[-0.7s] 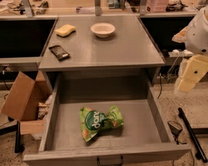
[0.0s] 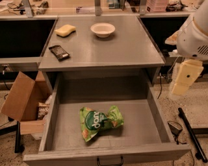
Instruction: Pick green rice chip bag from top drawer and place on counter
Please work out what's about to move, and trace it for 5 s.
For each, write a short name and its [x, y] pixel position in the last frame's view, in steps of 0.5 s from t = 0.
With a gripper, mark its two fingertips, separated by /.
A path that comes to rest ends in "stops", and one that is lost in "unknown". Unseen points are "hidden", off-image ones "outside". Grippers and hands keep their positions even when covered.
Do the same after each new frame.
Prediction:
green rice chip bag: [101, 122] [101, 122] [101, 122] [101, 122] [101, 122] [101, 122] [101, 121] [102, 120] [107, 109] [115, 95] [118, 87]
robot gripper with yellow fingers: [175, 97]/[166, 42] [161, 111]/[150, 60] [146, 126]/[135, 78] [135, 136]/[123, 90] [128, 136]/[114, 94] [121, 137]/[107, 98] [118, 133]/[106, 102] [116, 128]/[108, 106] [121, 115]/[115, 98] [129, 100]/[124, 84] [132, 93]/[128, 75]

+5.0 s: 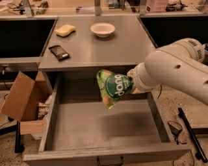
green rice chip bag: [118, 87] [119, 84] [117, 70] [113, 51] [112, 44] [112, 43] [114, 38] [119, 30] [122, 29] [124, 31] [123, 33]
robot gripper with yellow fingers: [132, 93]/[128, 75] [133, 90]/[129, 72] [130, 77]/[127, 58] [125, 61]/[123, 42] [123, 56]/[122, 38] [121, 55]/[122, 38] [122, 50]/[125, 34] [124, 43]/[129, 30] [125, 41]/[131, 30] [126, 42]/[133, 32] [126, 42]/[135, 30]

